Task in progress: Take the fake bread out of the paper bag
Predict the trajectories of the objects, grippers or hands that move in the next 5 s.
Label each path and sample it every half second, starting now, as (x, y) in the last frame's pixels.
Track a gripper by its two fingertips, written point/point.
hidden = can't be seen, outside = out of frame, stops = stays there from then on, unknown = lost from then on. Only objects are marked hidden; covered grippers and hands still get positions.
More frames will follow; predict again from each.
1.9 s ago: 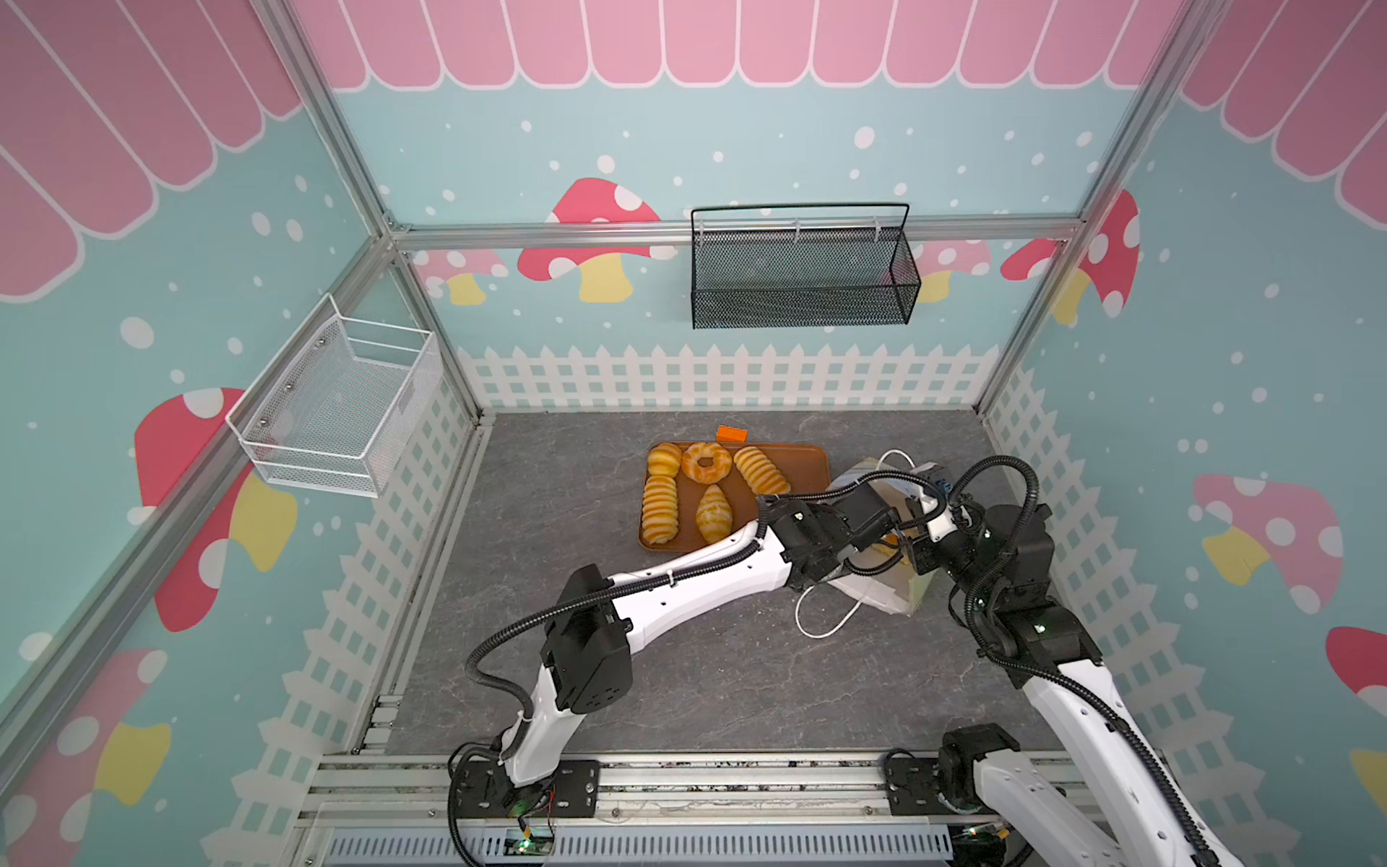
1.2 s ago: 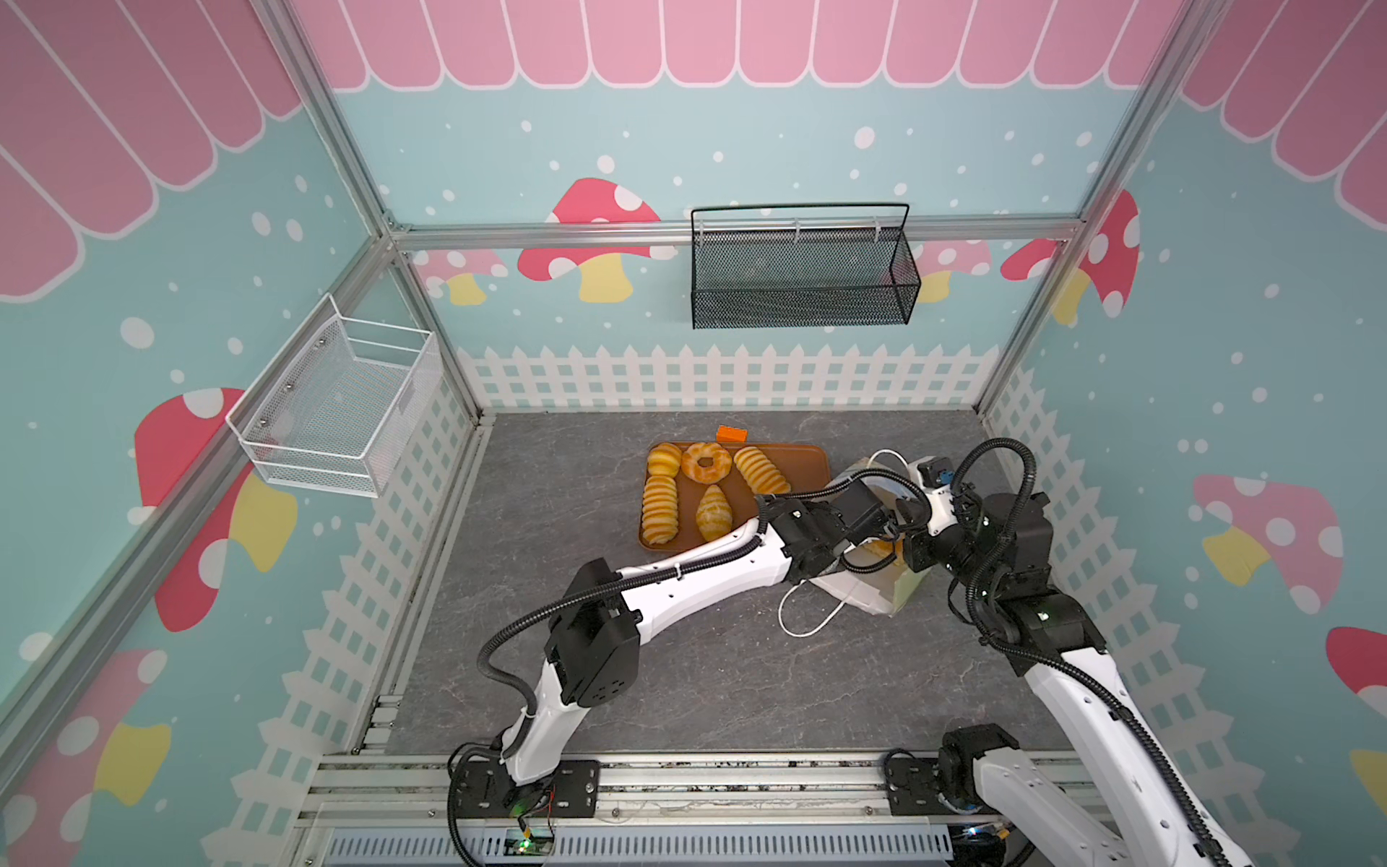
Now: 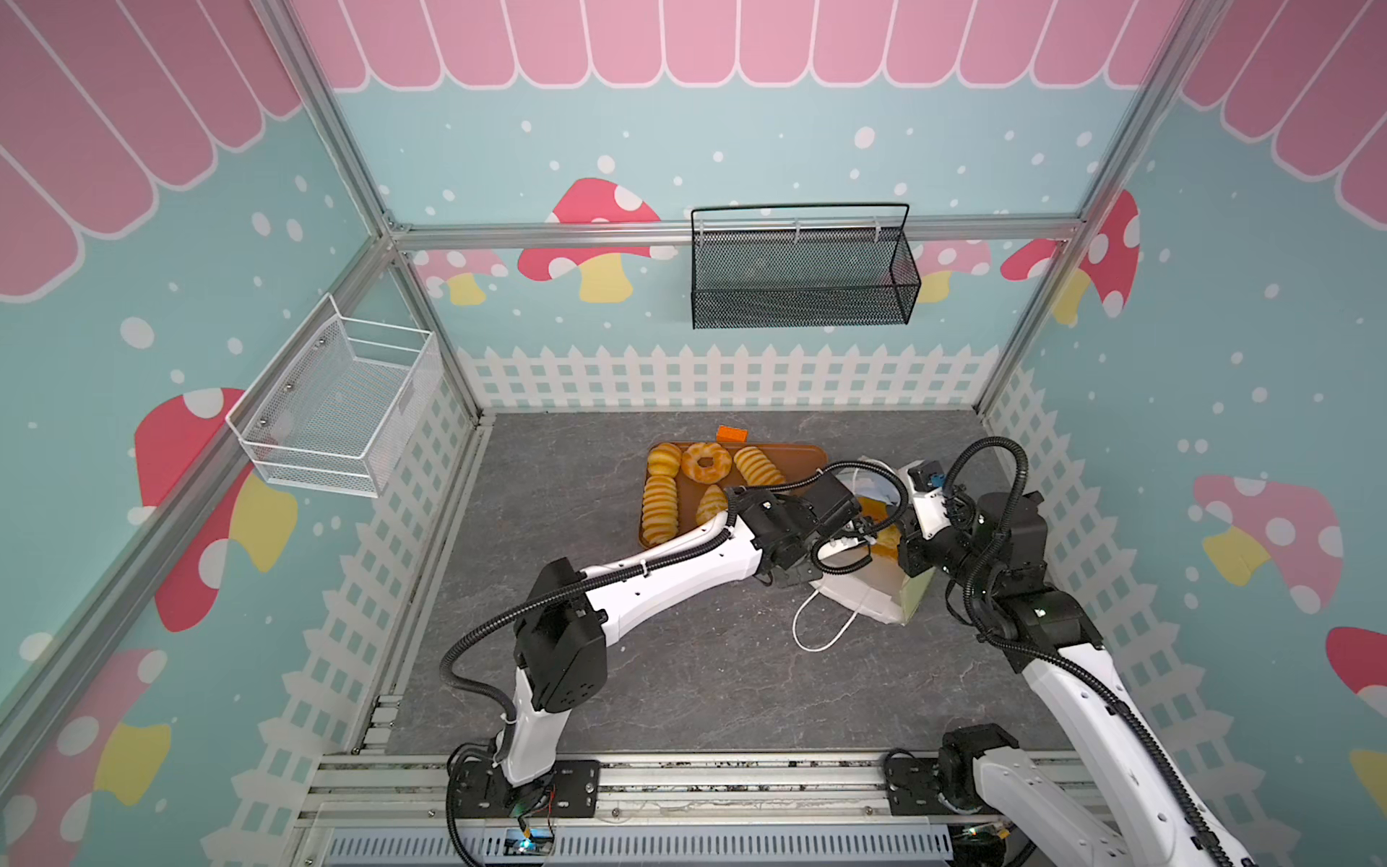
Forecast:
ridged golden bread roll: (884, 548) (882, 555) (877, 555) (873, 555) (871, 553) (871, 553) (878, 538) (875, 531) (869, 534) (869, 532) (869, 519)

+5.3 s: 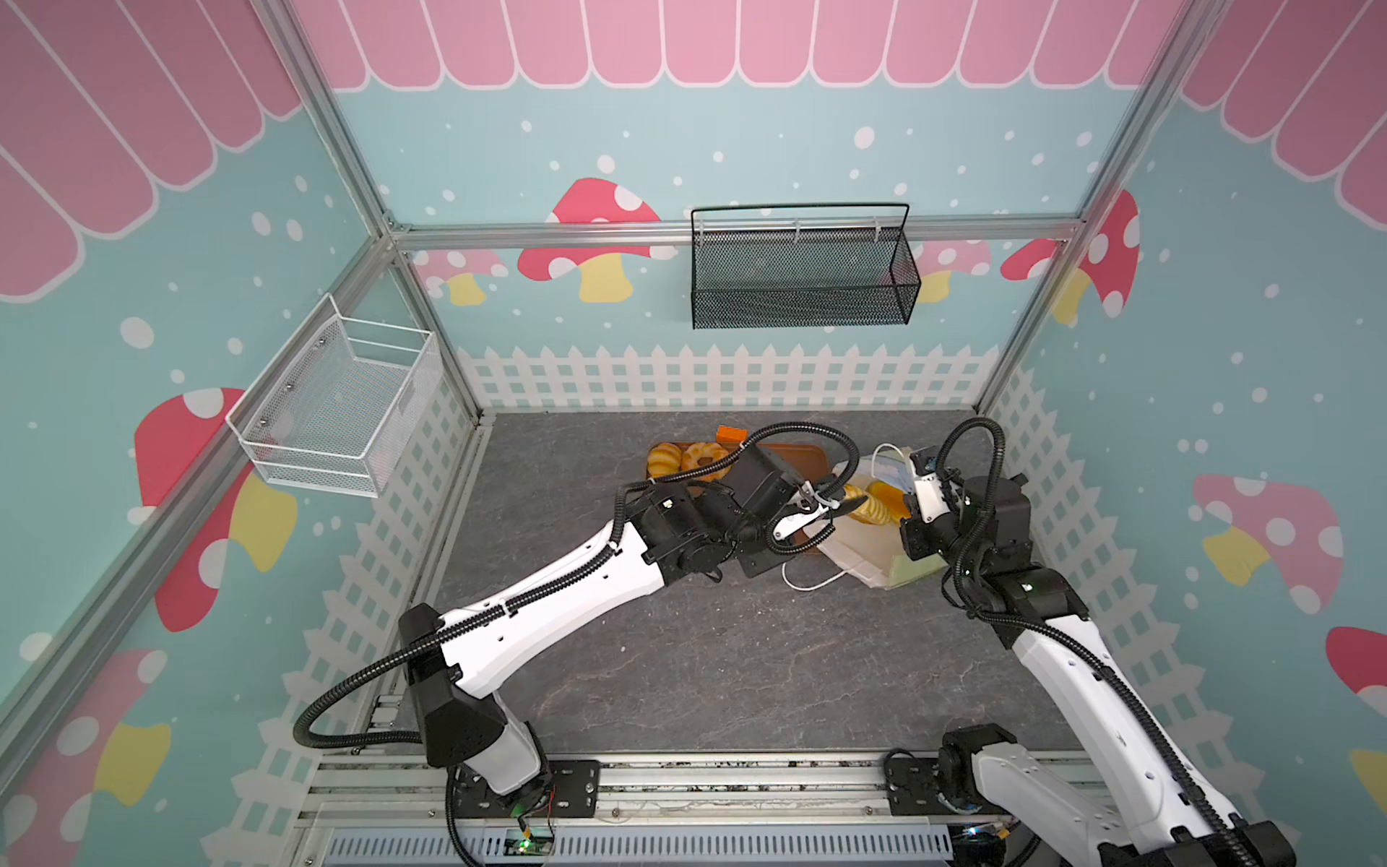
ridged golden bread roll: (869, 505) (842, 471) (805, 452) (788, 456) (802, 457) (806, 475) (800, 502) (795, 517) stops
robot's left gripper: (778, 517)/(784, 531) (760, 497)/(768, 512) (717, 474)/(727, 486) (718, 479)/(729, 488) (736, 481)/(746, 489) (749, 494)/(759, 503) (740, 535)/(749, 544) (731, 563)/(740, 573) (722, 565)/(730, 575) (718, 560)/(732, 578) (702, 546)/(720, 564)

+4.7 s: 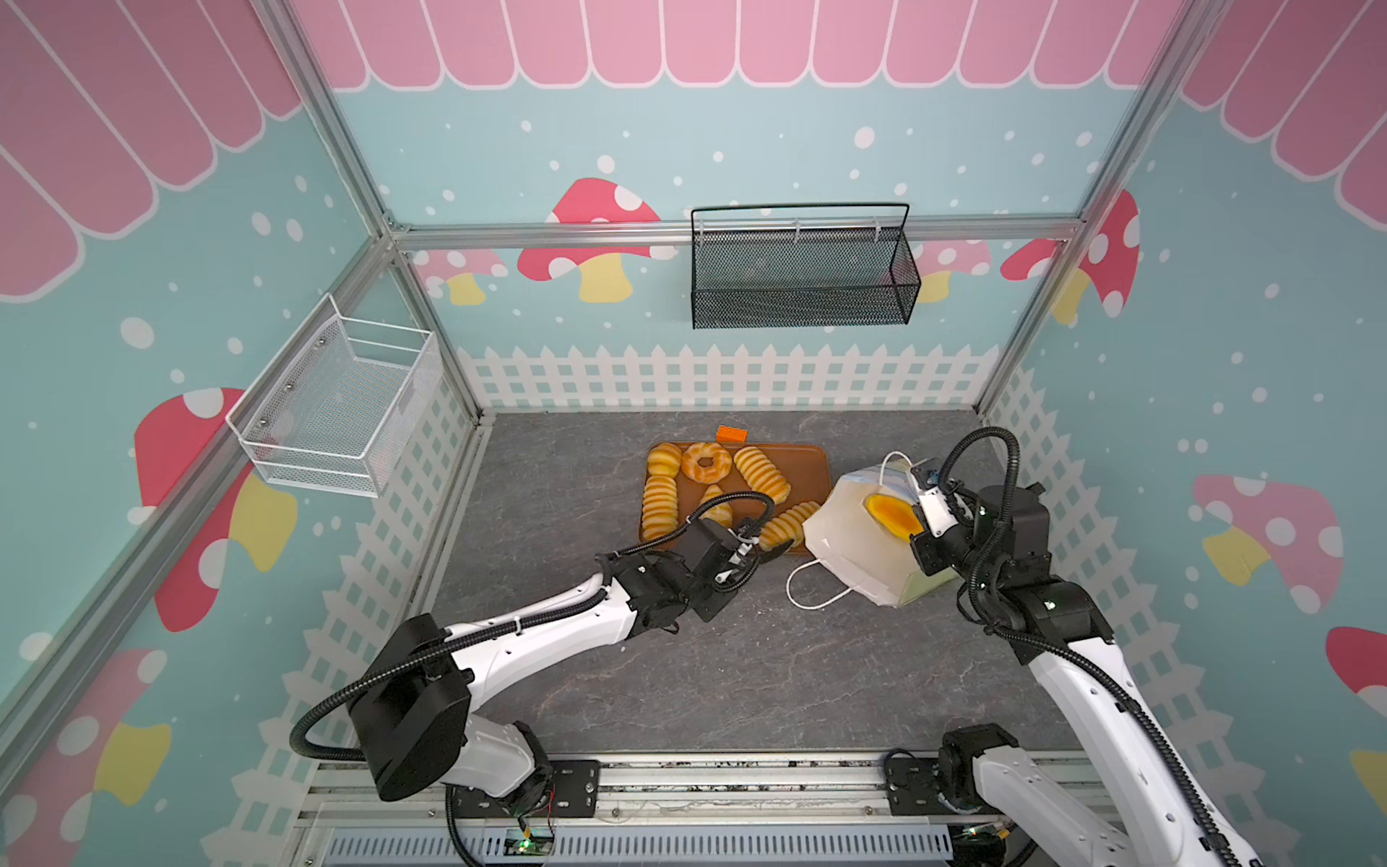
robot's left gripper: (712, 562)/(728, 580) (699, 537)/(718, 555) (770, 578)/(778, 601) (830, 602)/(836, 623) (836, 587)/(845, 608) (833, 560)/(846, 582) (812, 544)/(823, 570) (818, 538)/(826, 564) (819, 539)/(824, 564) (818, 533)/(822, 556) (815, 538)/(816, 552)

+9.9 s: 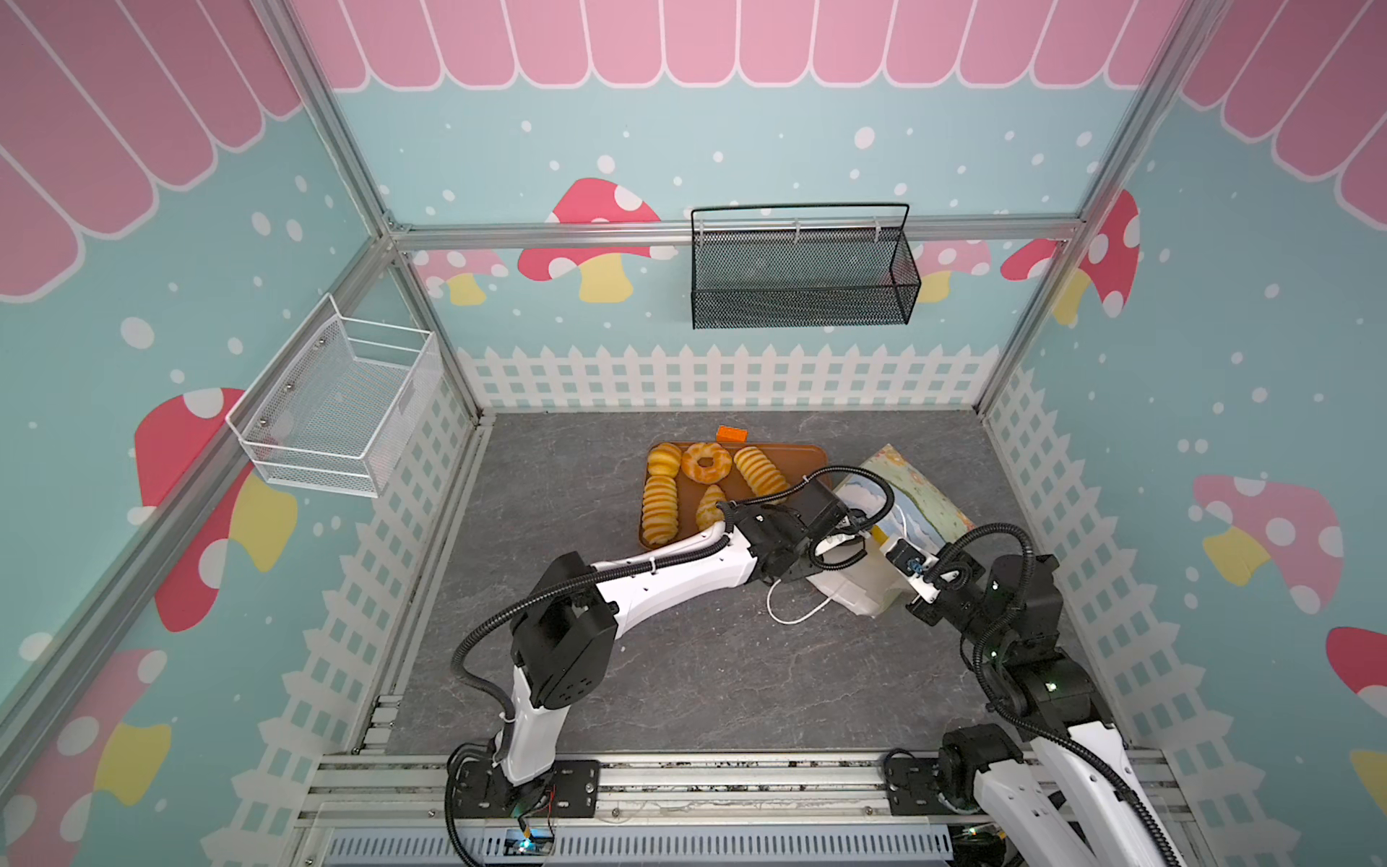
robot's left gripper: (799, 529)/(806, 549) (804, 531)/(814, 553) (820, 538)/(831, 560) (805, 548)/(816, 571) (811, 540)/(819, 564) (807, 537)/(813, 561) (804, 536)/(810, 559) (810, 540)/(810, 564) (817, 540)/(816, 560) (813, 552)/(813, 558) (802, 542)/(802, 547)

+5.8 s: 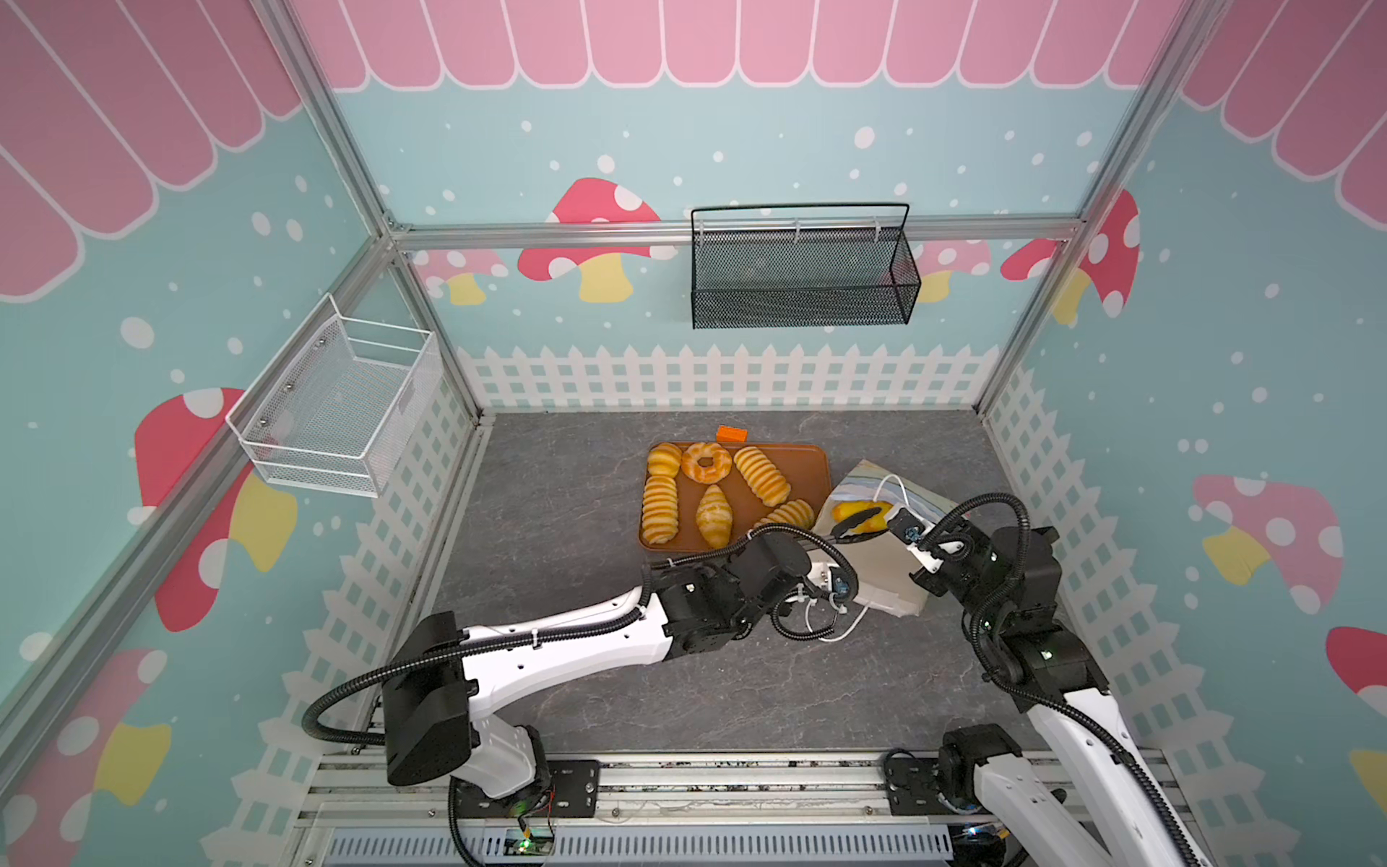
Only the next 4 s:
paper bag: (895, 538) (913, 534) (927, 535) (934, 545) stops
smooth orange oval bread: (865, 516) (849, 477) (826, 431) (820, 428) (818, 458) (803, 463) (795, 469) (800, 477) hidden
robot's left gripper: (789, 546)/(789, 552) (774, 531)/(776, 537) (757, 496)/(762, 501) (790, 488)/(794, 491) (794, 511)/(799, 514) (781, 518)/(786, 521) (777, 517)/(781, 520) (774, 515)/(788, 526) (775, 505)/(793, 517)
robot's right gripper: (913, 517)/(914, 516) (947, 507)/(948, 506) (968, 518)/(970, 518) stops

